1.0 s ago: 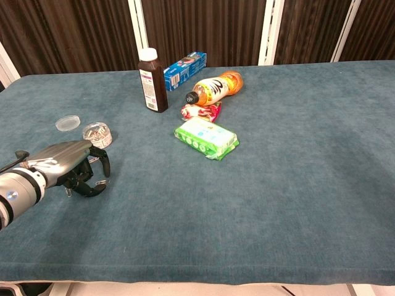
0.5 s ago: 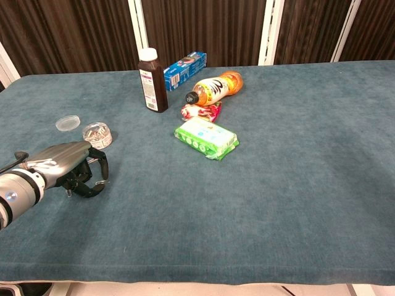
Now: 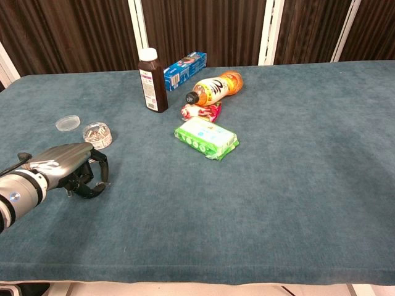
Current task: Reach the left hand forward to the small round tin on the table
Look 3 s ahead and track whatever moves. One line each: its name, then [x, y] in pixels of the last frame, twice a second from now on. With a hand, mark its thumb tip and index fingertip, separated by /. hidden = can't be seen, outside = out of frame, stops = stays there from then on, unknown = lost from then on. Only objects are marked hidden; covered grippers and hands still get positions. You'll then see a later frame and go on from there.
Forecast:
metal paper clip: [104, 184] [97, 176] [85, 150] [84, 129] [92, 125] [98, 133] [98, 133]
left robot hand: [104, 186]/[105, 181] [98, 178]/[96, 174] [85, 152]/[84, 147] [84, 130]/[83, 126] [92, 126]/[90, 123] [98, 131]/[101, 119] [96, 126]/[100, 110]

